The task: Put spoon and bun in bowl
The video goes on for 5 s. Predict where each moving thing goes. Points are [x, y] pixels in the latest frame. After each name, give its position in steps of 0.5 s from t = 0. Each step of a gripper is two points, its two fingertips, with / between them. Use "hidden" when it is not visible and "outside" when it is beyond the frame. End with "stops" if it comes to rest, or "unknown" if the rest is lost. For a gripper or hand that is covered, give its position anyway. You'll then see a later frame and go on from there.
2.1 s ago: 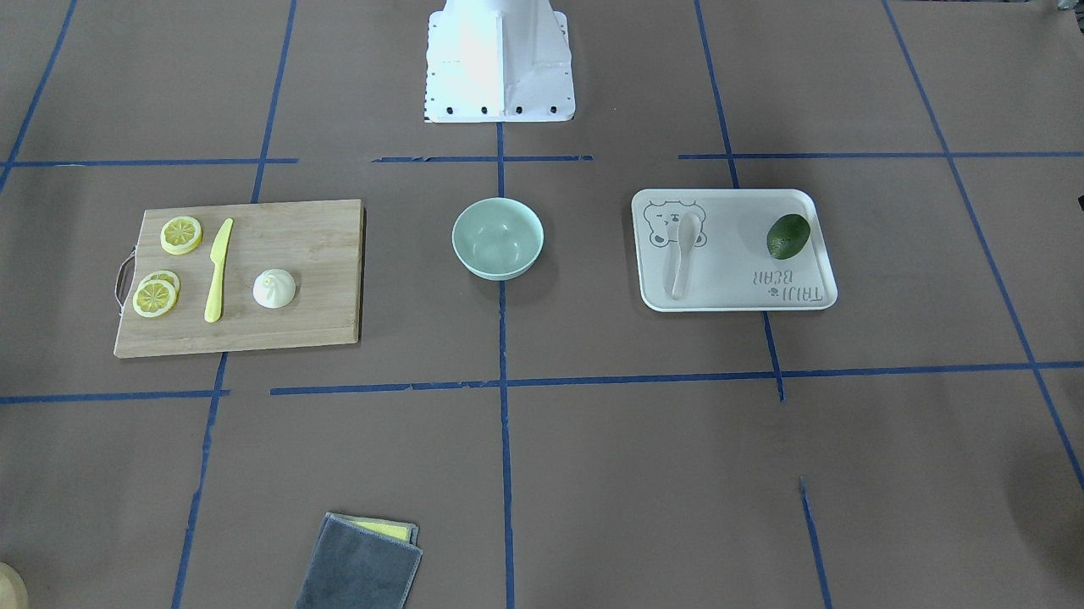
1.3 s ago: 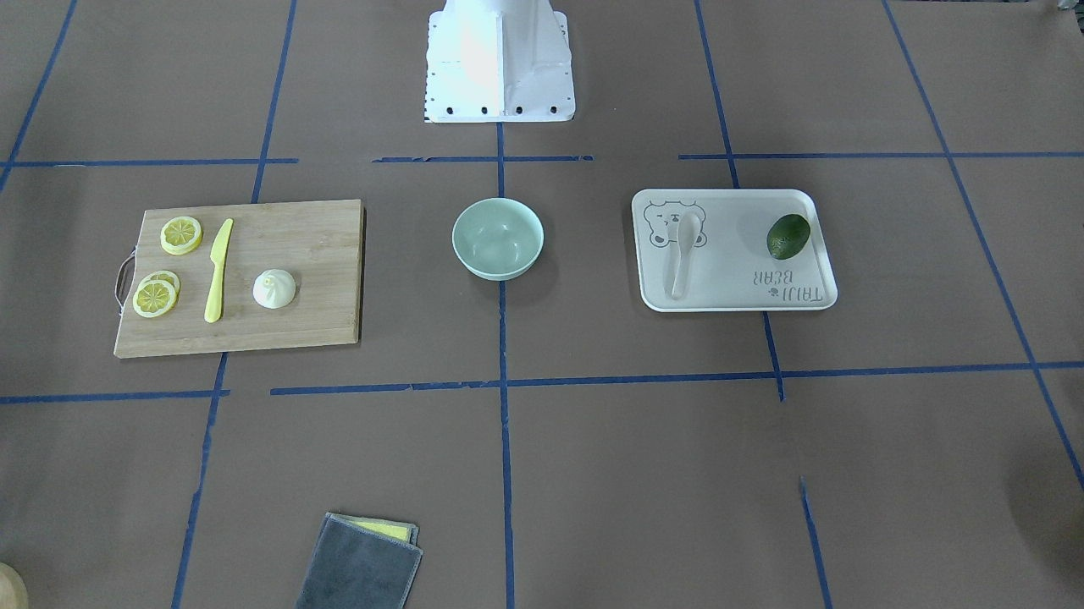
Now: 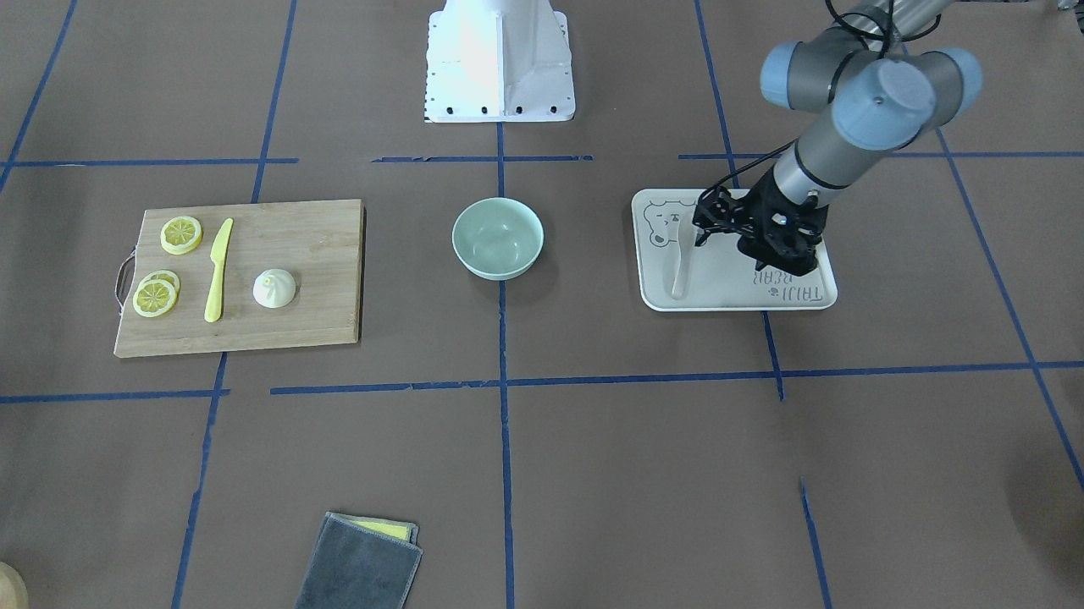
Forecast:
white spoon: [683, 254] [683, 254] [668, 254] [622, 253] [576, 253] [536, 252] [522, 254] [509, 256] [496, 257] stops
robot's left gripper: [759, 266]/[703, 244] [714, 275]/[663, 254] [700, 273]/[660, 257] [682, 265]/[673, 262] [622, 257]/[612, 254] [521, 264]/[511, 261] [505, 266]/[492, 262] [597, 277]/[541, 259] [681, 294]/[623, 272] stops
robot's right gripper: outside outside outside outside outside outside outside [51, 278]/outside [247, 283]/[192, 294] [299, 266]/[246, 273] [297, 277]/[241, 284]

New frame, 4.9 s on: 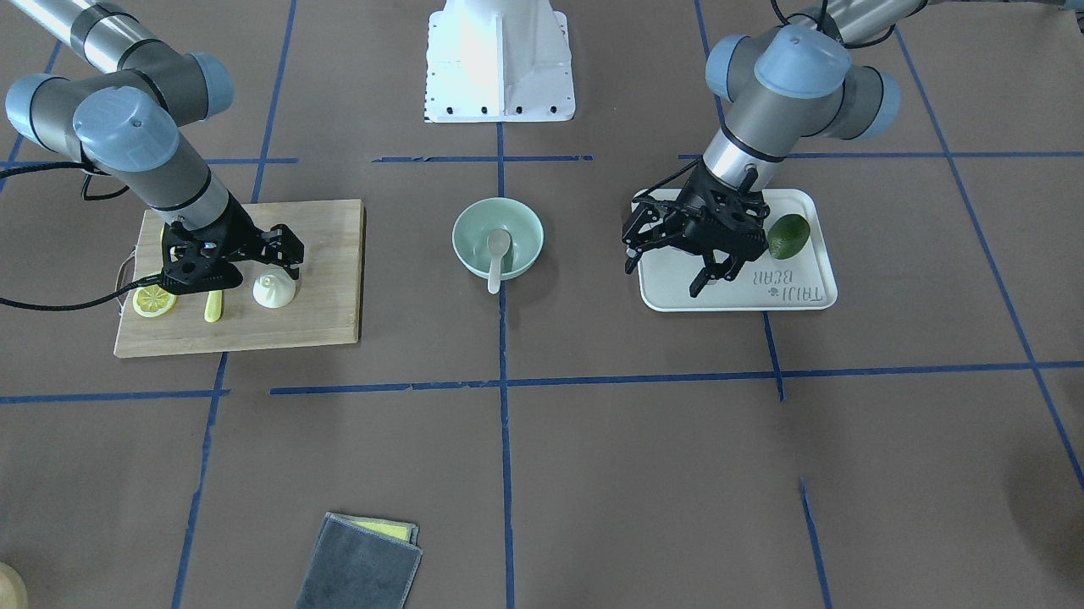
white round bun: [274, 288] [284, 289] [294, 291] [304, 293] [366, 264] [436, 231] [481, 215] [482, 230] [483, 244] stops
robot's left gripper: [689, 294]/[630, 273] [690, 294]/[630, 272] [691, 294]/[631, 273] [689, 291]/[630, 269] [692, 282]/[633, 260] [695, 280]/[635, 258] [696, 278]/[636, 256] [701, 271]/[642, 250] [794, 264]/[737, 237] [1031, 268]/[967, 236] outside
robot's right gripper: [297, 276]/[242, 283] [303, 279]/[252, 287] [297, 286]/[260, 291] [307, 289]/[294, 291] [442, 246]/[434, 247] [508, 212]/[489, 217] [524, 202]/[475, 213] [522, 201]/[472, 212] [395, 221]/[337, 229] [152, 263]/[82, 276] outside

